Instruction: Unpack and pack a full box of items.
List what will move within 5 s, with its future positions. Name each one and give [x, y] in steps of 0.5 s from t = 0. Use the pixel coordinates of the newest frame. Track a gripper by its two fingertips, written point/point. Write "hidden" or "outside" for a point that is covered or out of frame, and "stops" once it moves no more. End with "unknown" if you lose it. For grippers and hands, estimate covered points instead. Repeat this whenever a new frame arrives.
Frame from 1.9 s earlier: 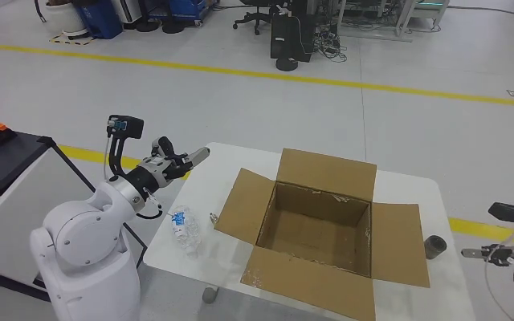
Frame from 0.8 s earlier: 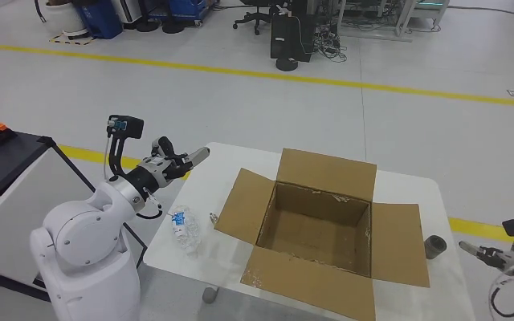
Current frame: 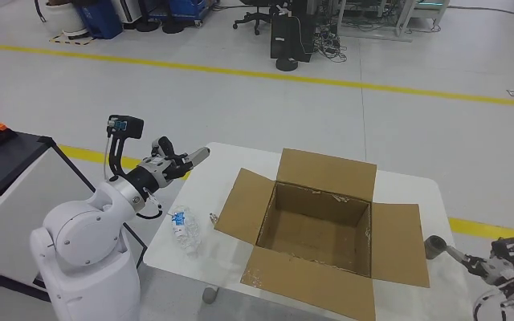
black cylindrical pipe fitting: [434, 247] [434, 247] [434, 247] [434, 247] [442, 242] [452, 238] [449, 234] [447, 234] [432, 231] [398, 223] [369, 215]
right gripper: [447, 249]/[455, 252] [425, 252]/[443, 254] [425, 256]/[444, 246] [425, 252]/[440, 241] [432, 246]/[453, 236] [444, 244]/[468, 231] [441, 242]/[469, 225] [439, 243]/[467, 225] [424, 240]/[450, 221] [390, 233]/[410, 211] [361, 227]/[376, 203]

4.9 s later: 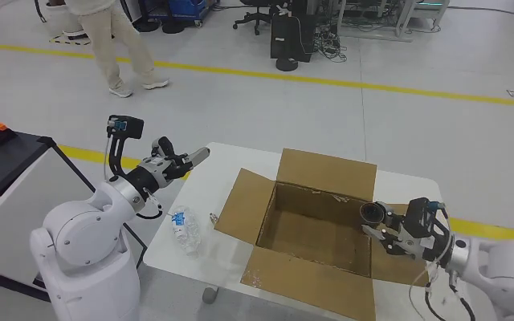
black cylindrical pipe fitting: [372, 216] [360, 213] [347, 211] [335, 209] [316, 209] [302, 211] [297, 214] [297, 217] [296, 220] [298, 227] [300, 230]
right gripper: [363, 228]/[378, 204] [352, 225]/[366, 201] [341, 221]/[354, 198] [329, 218]/[342, 196] [311, 218]/[322, 195] [299, 219]/[308, 197] [294, 222]/[302, 201] [292, 225]/[301, 205] [290, 228]/[300, 208] [288, 235]/[300, 206] [294, 239]/[308, 199]

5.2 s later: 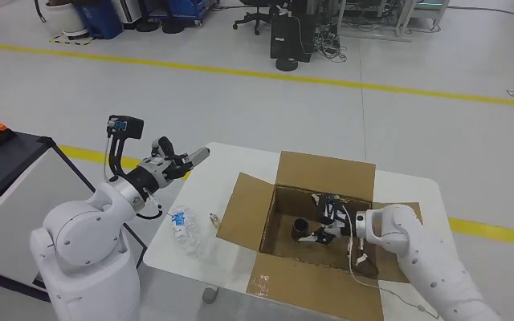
left gripper: [164, 140]/[208, 150] [164, 140]/[208, 150] [164, 140]/[208, 150] [164, 140]/[208, 150] [164, 140]/[208, 150] [164, 140]/[208, 150] [164, 140]/[208, 150] [163, 140]/[207, 150] [142, 157]/[192, 167] [128, 163]/[181, 172] [128, 163]/[181, 172]
right gripper: [299, 239]/[314, 196] [331, 232]/[353, 191] [356, 231]/[378, 193] [361, 231]/[385, 193] [385, 227]/[412, 195] [389, 228]/[417, 196] [391, 229]/[419, 197] [391, 229]/[419, 197] [391, 229]/[419, 197] [388, 228]/[416, 195] [380, 228]/[401, 194]

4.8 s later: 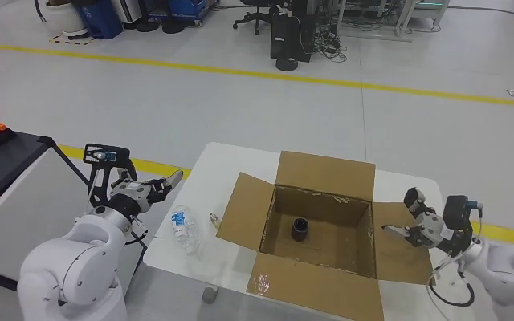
black cylindrical pipe fitting: [300, 230] [300, 230] [300, 230] [300, 230] [300, 230] [315, 246] stops
open cardboard box: [322, 235] [322, 235] [322, 235] [322, 235] [323, 235] [346, 246] [351, 246] stops
left gripper: [128, 163]/[181, 172] [128, 163]/[181, 172] [128, 163]/[181, 172] [128, 163]/[181, 172] [128, 163]/[181, 172] [128, 163]/[181, 172] [128, 163]/[181, 172] [128, 163]/[181, 172] [153, 193]/[201, 205] [153, 193]/[201, 206] [173, 201]/[216, 210]
right gripper: [383, 227]/[411, 192] [375, 228]/[386, 196] [364, 232]/[367, 212] [341, 230]/[353, 215] [337, 227]/[354, 214] [348, 225]/[369, 212] [357, 223]/[377, 211] [409, 193]/[406, 188] [439, 202]/[437, 197] stops

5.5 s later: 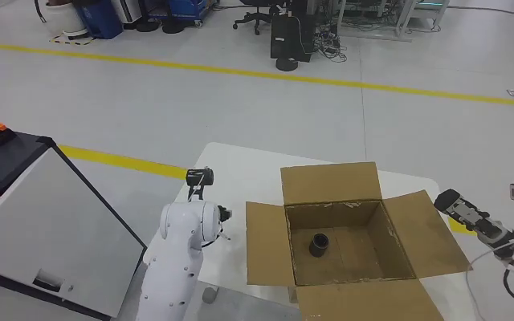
left gripper: [193, 209]/[230, 213] [198, 208]/[236, 210] [202, 208]/[240, 210] [202, 211]/[238, 206] [201, 215]/[235, 204] [200, 219]/[233, 205] [201, 221]/[233, 207] [202, 224]/[234, 209] stops

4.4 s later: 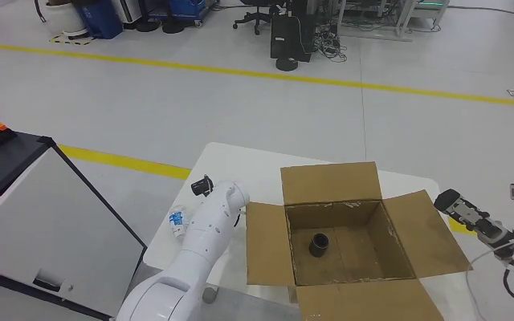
left gripper: [202, 226]/[234, 211] [202, 226]/[232, 211] [202, 226]/[231, 212] [205, 225]/[227, 214] [209, 223]/[222, 216] [210, 222]/[219, 217] [211, 220]/[220, 215] [214, 211]/[223, 207] [216, 205]/[224, 201] stops

